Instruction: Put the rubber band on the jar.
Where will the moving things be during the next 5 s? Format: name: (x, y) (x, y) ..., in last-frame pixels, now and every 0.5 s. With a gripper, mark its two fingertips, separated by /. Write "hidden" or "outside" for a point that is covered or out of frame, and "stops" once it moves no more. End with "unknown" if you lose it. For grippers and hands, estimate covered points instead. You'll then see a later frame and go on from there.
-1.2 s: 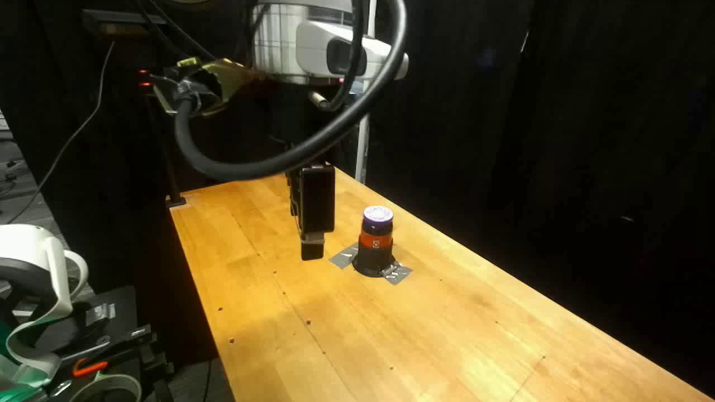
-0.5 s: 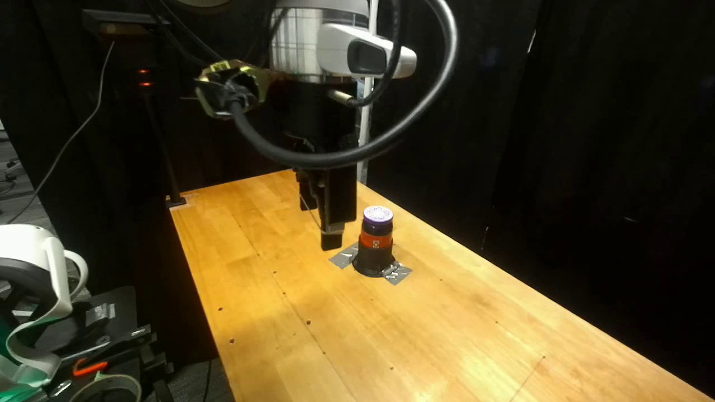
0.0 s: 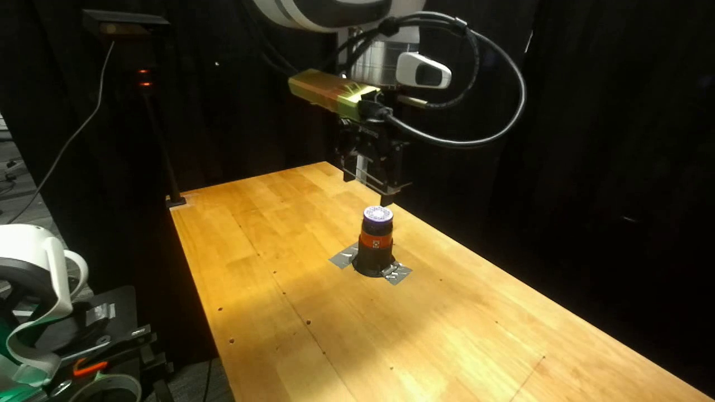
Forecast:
thin rubber band: (368, 182) (377, 190) (386, 198) (394, 206) (391, 213) (387, 214) (387, 214) (380, 222) (374, 230) (369, 238) (375, 243)
gripper: (386, 206)/(351, 183) (401, 217)/(369, 195) (411, 223)/(380, 201) (408, 226)/(378, 205) (403, 235)/(374, 216) (400, 236)/(369, 218) (400, 236)/(370, 218) (399, 237)/(368, 219) (394, 239)/(363, 222) (381, 256)/(350, 237) (379, 260)/(362, 252)

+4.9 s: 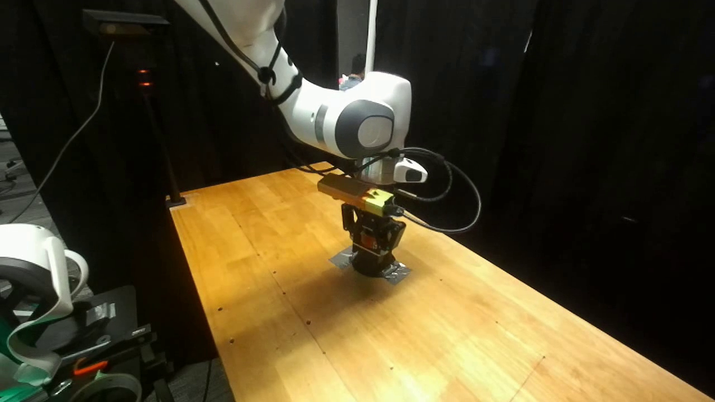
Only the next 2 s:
gripper: (378, 262)/(356, 251) (377, 252)/(372, 250) (379, 248)/(371, 247) (366, 241)/(358, 241) (366, 232)/(359, 233)

